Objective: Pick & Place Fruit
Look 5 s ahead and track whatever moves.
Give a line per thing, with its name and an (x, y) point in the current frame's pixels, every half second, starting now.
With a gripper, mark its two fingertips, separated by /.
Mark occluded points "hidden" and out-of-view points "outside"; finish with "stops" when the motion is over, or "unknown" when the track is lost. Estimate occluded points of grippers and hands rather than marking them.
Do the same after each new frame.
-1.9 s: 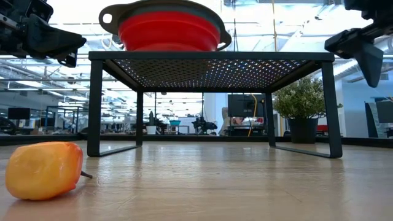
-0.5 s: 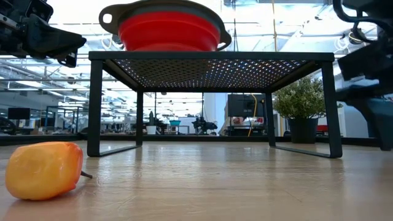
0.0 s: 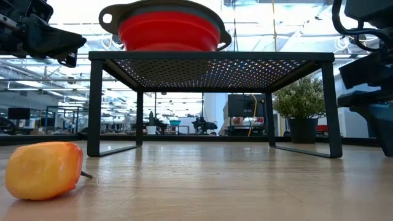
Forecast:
orange fruit: hidden (392, 145) (391, 128) (391, 110) hidden hidden hidden hidden hidden hidden hidden
right gripper: (389, 155)/(392, 157) (391, 144)/(392, 148) (390, 124)/(392, 128) (388, 107)/(392, 110) outside outside outside outside outside outside outside

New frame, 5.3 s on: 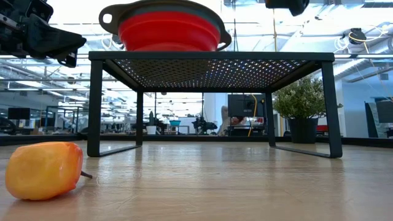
left gripper: (85, 40)/(83, 42) (85, 40)/(83, 42) (85, 40)/(83, 42) (85, 40)/(83, 42) (85, 40)/(83, 42) (85, 40)/(83, 42) (85, 40)/(83, 42) (85, 40)/(83, 42) (86, 22)/(84, 26) outside outside
right gripper: outside outside outside outside outside outside (183, 15)/(181, 8) (176, 26)/(173, 17) (174, 27)/(172, 18) (174, 27)/(172, 18) (173, 30)/(170, 21)

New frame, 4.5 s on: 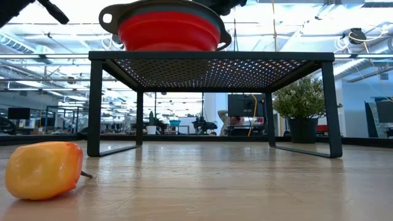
right gripper: (174, 27)/(172, 18) (173, 30)/(170, 21) (171, 32)/(169, 24) (170, 34)/(167, 26) (169, 36)/(166, 28) (169, 36)/(166, 28) (169, 36)/(166, 27) (169, 33)/(166, 23) (169, 29)/(165, 18) (169, 28)/(166, 17) (174, 27)/(171, 16)

